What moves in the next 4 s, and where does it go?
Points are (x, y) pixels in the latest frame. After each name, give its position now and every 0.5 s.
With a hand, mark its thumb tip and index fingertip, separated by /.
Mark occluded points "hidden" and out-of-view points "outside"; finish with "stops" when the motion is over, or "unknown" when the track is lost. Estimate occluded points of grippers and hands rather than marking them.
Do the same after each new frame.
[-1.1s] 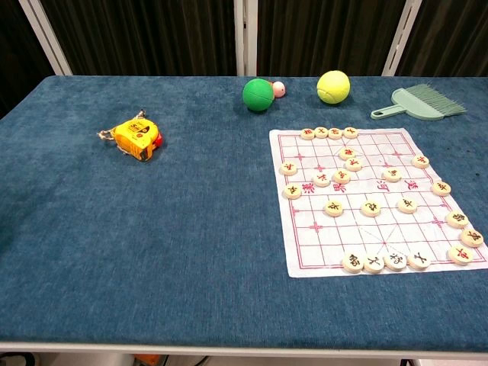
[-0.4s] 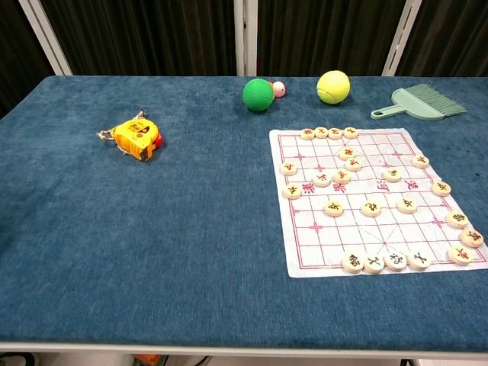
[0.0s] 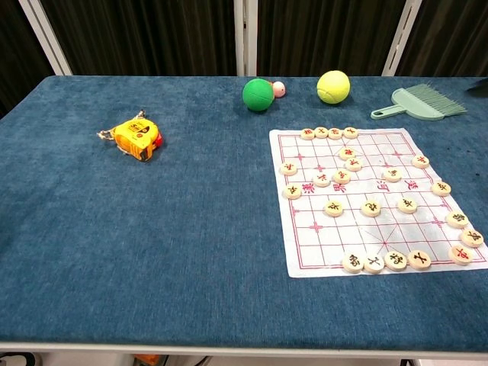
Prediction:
round wooden Chinese chess piece with black character: (371, 208) (371, 208) (371, 208) (371, 208) (371, 207) (372, 202) (372, 194) (370, 190) (368, 190)
right robot hand: outside (403, 210)/(368, 151) (387, 218)/(361, 180) (376, 217)/(359, 194) (378, 216)/(363, 199) (379, 210)/(364, 194) (378, 203)/(364, 185) (376, 199)/(362, 182) (374, 199)/(361, 182)

